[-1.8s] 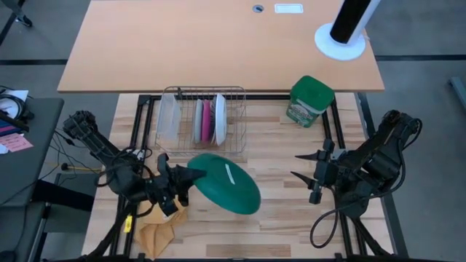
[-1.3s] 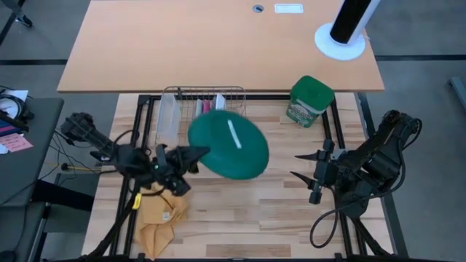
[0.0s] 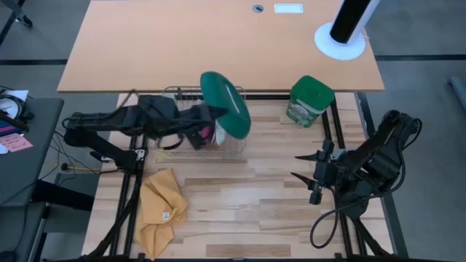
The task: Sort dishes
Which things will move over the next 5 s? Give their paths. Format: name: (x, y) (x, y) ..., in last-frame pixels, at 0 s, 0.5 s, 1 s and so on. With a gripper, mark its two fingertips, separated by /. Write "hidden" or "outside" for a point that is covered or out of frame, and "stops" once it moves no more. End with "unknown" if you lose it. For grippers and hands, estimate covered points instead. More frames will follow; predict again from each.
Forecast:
dark green plate: (226, 106) (225, 104) (232, 106) (230, 110) (229, 108) (237, 107) (240, 112) (233, 109) (234, 108) (232, 114) (233, 120)
robot's left gripper: (224, 115)/(224, 115) (236, 110)/(235, 110) (241, 113)/(241, 113) (239, 121)/(239, 121) (239, 117)/(239, 117) (246, 125)/(246, 124) (248, 134)/(248, 134) (244, 126)/(244, 126) (247, 123)/(247, 123) (243, 122)/(242, 122) (241, 127)/(240, 127)
robot's right gripper: (291, 172)/(295, 157) (291, 172)/(295, 157) (292, 171)/(296, 157) (292, 171)/(296, 156) (292, 171)/(296, 156) (292, 171)/(296, 156) (292, 172)/(296, 157) (292, 172)/(296, 158) (286, 164)/(291, 151) (270, 156)/(276, 144) (272, 163)/(276, 150)

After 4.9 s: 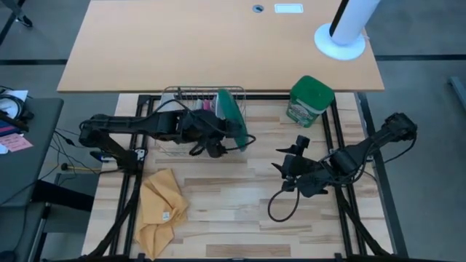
robot's left gripper: (240, 127)/(240, 127) (242, 124)/(242, 124) (241, 124)/(241, 124) (234, 118)/(234, 118) (242, 118)/(242, 118) (245, 115)/(244, 115) (247, 108)/(241, 112) (242, 107)/(237, 115) (225, 118)/(224, 129) (202, 134)/(202, 145) (196, 138)/(198, 150)
robot's right gripper: (273, 162)/(277, 150) (271, 165)/(275, 152) (271, 167)/(275, 154) (271, 162)/(274, 149) (268, 151)/(273, 139) (268, 152)/(273, 140) (268, 152)/(273, 140) (269, 152)/(273, 140) (268, 159)/(272, 146) (273, 175)/(276, 161) (275, 178)/(278, 164)

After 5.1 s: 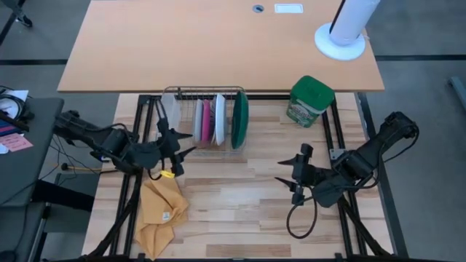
robot's left gripper: (195, 137)/(197, 148) (176, 124)/(182, 133) (185, 147)/(187, 156) (187, 164)/(187, 165) (177, 165)/(177, 165) (174, 168)/(174, 168) (177, 170)/(177, 170) stops
robot's right gripper: (275, 178)/(278, 164) (274, 173)/(277, 159) (273, 175)/(277, 163) (279, 175)/(279, 171) (289, 176)/(289, 176) (293, 174)/(293, 174) (287, 173)/(287, 173) (283, 163)/(283, 163) (283, 162)/(283, 162) (285, 156)/(285, 156) (286, 158)/(286, 158)

